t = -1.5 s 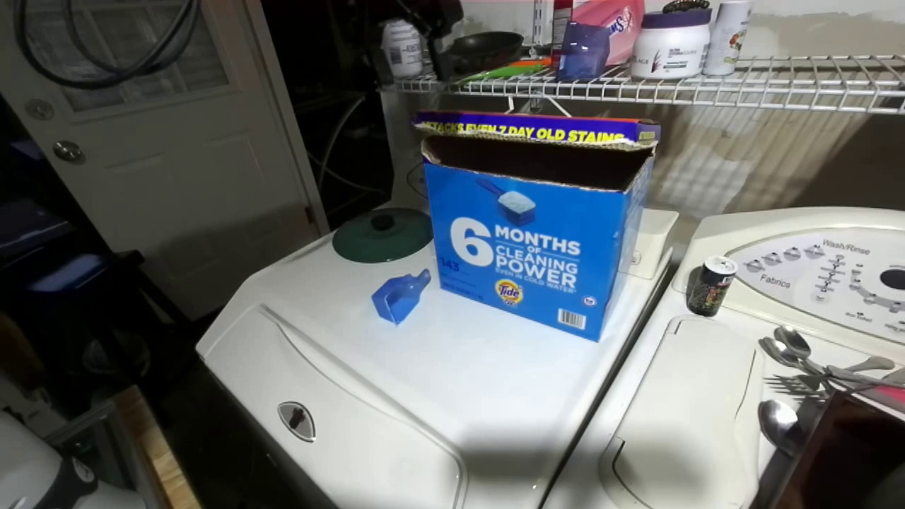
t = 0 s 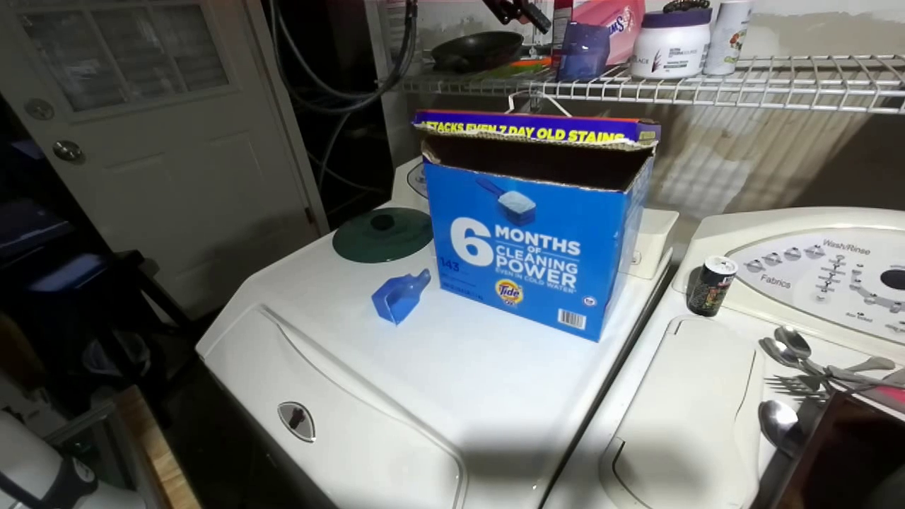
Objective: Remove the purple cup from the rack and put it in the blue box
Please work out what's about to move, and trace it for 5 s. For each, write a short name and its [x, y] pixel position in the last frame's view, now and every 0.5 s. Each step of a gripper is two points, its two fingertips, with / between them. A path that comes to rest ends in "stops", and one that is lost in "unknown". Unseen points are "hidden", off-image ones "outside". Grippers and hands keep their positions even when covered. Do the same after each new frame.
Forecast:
translucent purple cup: [583, 52] [583, 52] [583, 52] [583, 52] [585, 52] [589, 50] [592, 48] [598, 17] [588, 2] hidden hidden
gripper: outside/[549, 28] outside/[569, 24] [605, 3]/[566, 27] [598, 23]/[566, 40] [593, 26]/[581, 33] [591, 29]/[590, 30] [597, 26]/[596, 27] outside outside outside outside

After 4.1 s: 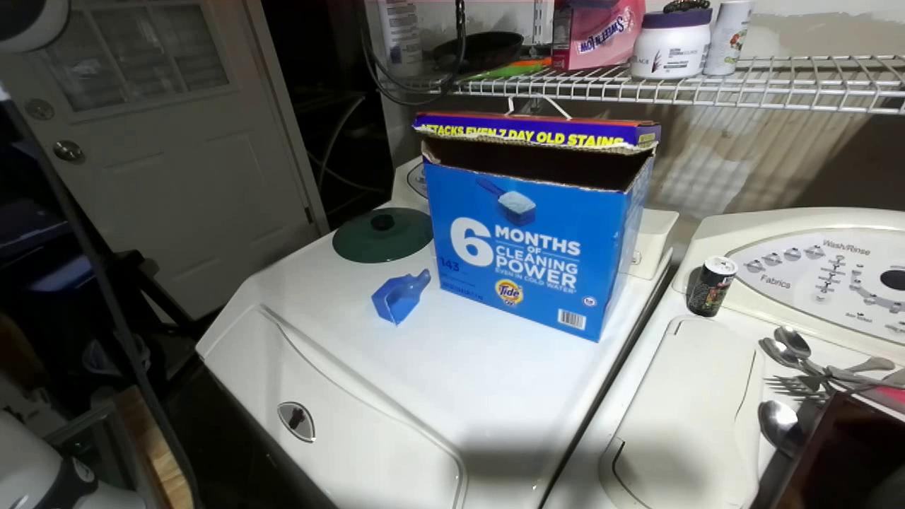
translucent purple cup: [587, 0] hidden hidden [402, 17] [347, 81] [356, 134] [404, 146] [451, 158] [486, 152] [509, 129] [535, 111]
blue Tide detergent box: [534, 223] [534, 223] [534, 223] [534, 223] [534, 223] [534, 223] [534, 223] [534, 223] [535, 218] [537, 208] [537, 199]
gripper: outside outside outside outside [356, 62]/[354, 63] [344, 138]/[342, 137] [397, 171]/[395, 172] [463, 152]/[461, 153] [488, 135]/[487, 136] [514, 114]/[512, 114] [538, 101]/[537, 101]

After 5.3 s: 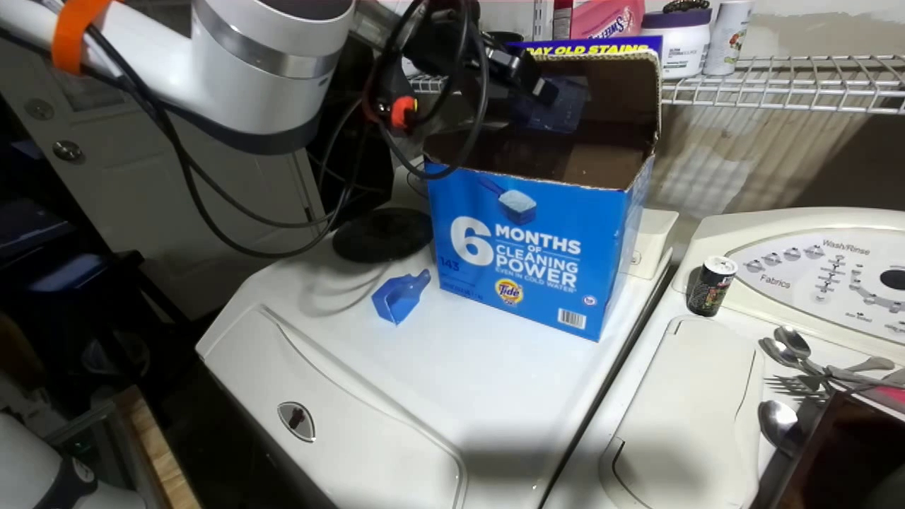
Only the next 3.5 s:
translucent purple cup: [552, 105] [559, 175] hidden hidden hidden hidden hidden hidden
blue Tide detergent box: [537, 195] [537, 195] [534, 199] [529, 200] [529, 206] [529, 222] stops
gripper: [549, 99]/[547, 98] [558, 125]/[546, 119] [522, 158]/[498, 140] [514, 126]/[484, 127] [489, 86]/[462, 84] [487, 48]/[462, 45] [501, 24]/[470, 19] [437, 11]/[417, 12]

